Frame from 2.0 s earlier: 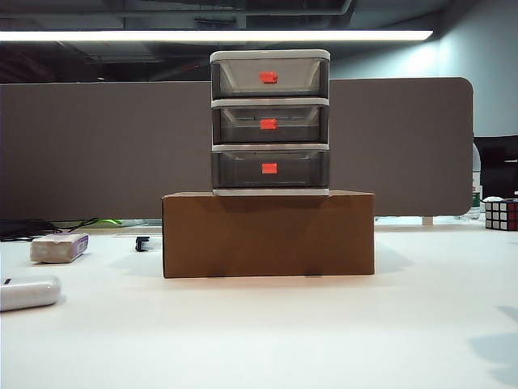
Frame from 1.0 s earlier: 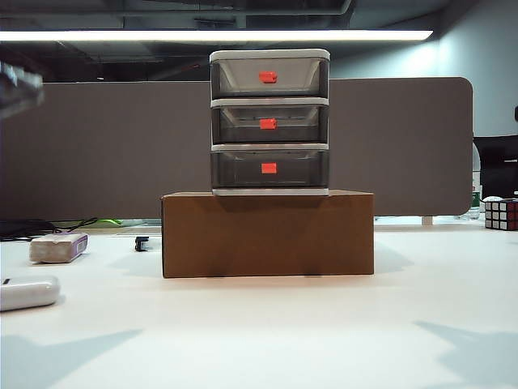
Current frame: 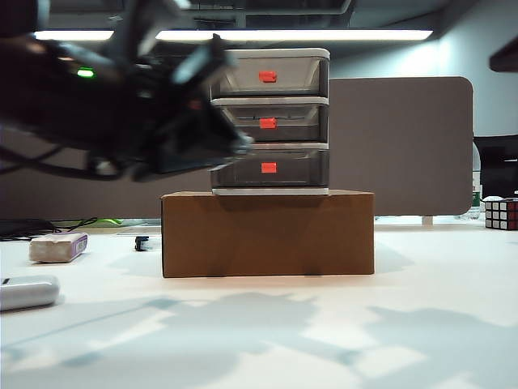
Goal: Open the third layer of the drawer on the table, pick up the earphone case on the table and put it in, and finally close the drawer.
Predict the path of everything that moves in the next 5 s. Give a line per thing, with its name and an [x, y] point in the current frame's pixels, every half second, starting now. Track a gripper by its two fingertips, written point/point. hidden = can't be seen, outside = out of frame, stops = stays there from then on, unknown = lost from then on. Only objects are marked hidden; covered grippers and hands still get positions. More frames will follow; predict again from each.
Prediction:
robot's left gripper: [237, 155]/[252, 147] [263, 155]/[279, 151] [262, 159]/[280, 157] [257, 161]/[288, 160] [251, 167]/[281, 167] [252, 168]/[278, 168] [259, 171]/[285, 170] [258, 171]/[284, 171] [270, 168]/[271, 168] [272, 168]/[276, 168] [272, 168]/[276, 167]
robot's right gripper: [491, 67]/[491, 67] [411, 79]/[411, 79] [380, 86]/[380, 86] [377, 91]/[377, 91] [377, 91]/[377, 91] [377, 91]/[377, 91] [377, 90]/[377, 90] [377, 91]/[377, 91] [377, 90]/[377, 90] [350, 68]/[350, 68] [309, 84]/[309, 84]

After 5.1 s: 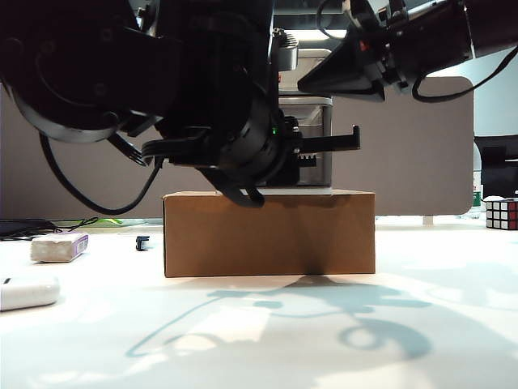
translucent drawer with red handle: [273, 168] [277, 166] [279, 167] [279, 167] [279, 167] [282, 167] [292, 167] [302, 167] stops
three-tier plastic drawer cabinet: [273, 122] [276, 122] [278, 122] [278, 122] [278, 122] [281, 122] [285, 122] stops
robot's left gripper: [273, 167]/[277, 167] [278, 153]/[282, 153] [280, 160]/[288, 160] [267, 173]/[293, 170] [275, 174]/[299, 171] [286, 173]/[289, 172] [306, 173]/[310, 172] [319, 172]/[323, 171] [305, 158]/[350, 157] [168, 144]/[215, 151] outside/[37, 107]
robot's right gripper: [303, 89]/[303, 89] [298, 91]/[298, 91] [297, 90]/[297, 90] [298, 90]/[298, 90] [298, 90]/[298, 90] [298, 90]/[298, 90] [298, 86]/[298, 86] [298, 86]/[298, 86] [298, 86]/[298, 86] [297, 97]/[297, 97] [292, 94]/[292, 94]

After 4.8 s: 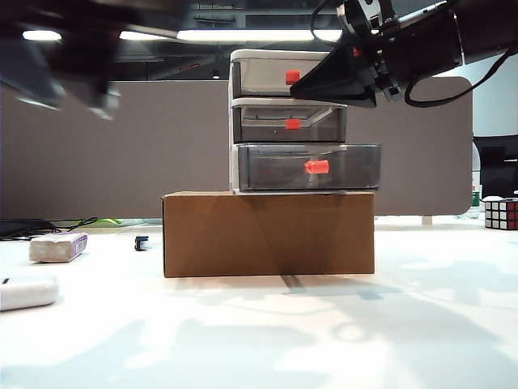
white earphone case: [22, 293] [22, 293] [22, 293] [22, 293] [22, 293] [22, 293] [23, 292] [29, 293] [46, 298] [50, 300] [51, 300]
robot's left gripper: [53, 98]/[102, 107] outside/[22, 134] [13, 208]/[19, 213] [20, 247]/[24, 266] [22, 251]/[29, 264] [18, 290]/[21, 303] [30, 293]/[33, 304] [25, 294]/[26, 299] [71, 217]/[77, 223] [13, 271]/[23, 270] [19, 298]/[59, 295]
robot's right gripper: [294, 95]/[294, 95] [292, 96]/[292, 96] [292, 99]/[292, 99] [295, 112]/[295, 112] [296, 113]/[296, 113] [296, 113]/[296, 113] [296, 113]/[296, 113] stops

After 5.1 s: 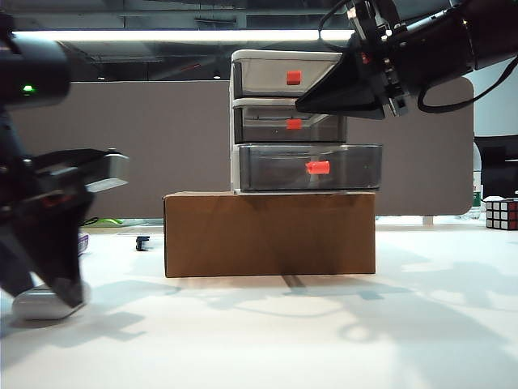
white earphone case: [51, 301] [62, 303] [64, 303] [64, 304] [67, 305] [72, 304] [77, 288] [93, 209] [152, 121] [235, 106] [280, 125]
robot's left gripper: [29, 307]/[70, 306] [82, 309]/[123, 322] [45, 308]/[87, 334] [37, 312]/[76, 338] [42, 317]/[65, 333] [54, 315]/[73, 328] [68, 307]/[86, 317] [74, 215]/[93, 219] [152, 114]/[172, 111] [243, 115]/[265, 112] [271, 129]/[293, 127]
robot's right gripper: [300, 110]/[300, 110] [299, 109]/[299, 109] [300, 113]/[300, 113] [303, 102]/[303, 102] [304, 101]/[304, 101] [304, 101]/[304, 101] [304, 102]/[304, 102] [304, 104]/[304, 104] [305, 96]/[305, 96] [313, 44]/[313, 44] [327, 37]/[327, 37]

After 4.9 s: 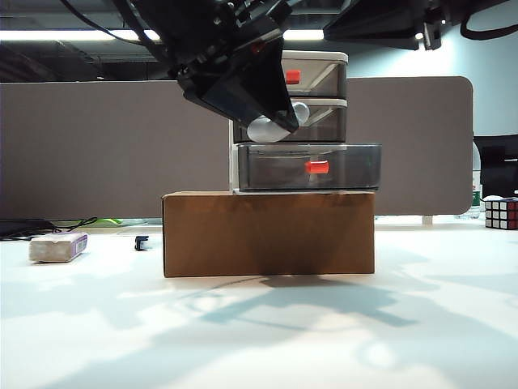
white earphone case: [278, 122] [285, 136] [293, 151] [305, 175] [305, 175] [302, 175] [296, 175] [291, 174] [287, 174] stops
translucent drawer with red handle: [305, 167] [305, 167] [305, 167] [305, 167] [305, 167] [302, 167] [297, 167] [291, 168] [287, 169] stops
robot's left gripper: [270, 128]/[292, 126] [277, 146]/[300, 145] [275, 146]/[303, 145] [264, 108]/[278, 106] [270, 120]/[272, 119] [303, 163]/[305, 162] [291, 160]/[293, 160] [283, 165]/[285, 165] [273, 146]/[275, 146] [99, 7]/[101, 6] outside
robot's right gripper: [325, 38]/[325, 38] [329, 32]/[329, 32] [330, 30]/[330, 30] [330, 29]/[330, 29] outside [325, 3]/[325, 3] [326, 4]/[326, 4] [326, 6]/[326, 6] [328, 10]/[328, 10] outside outside

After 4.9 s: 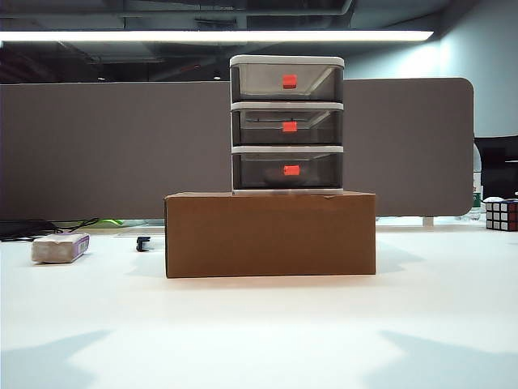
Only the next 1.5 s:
robot's left gripper: outside [11, 111]/[14, 110] outside outside

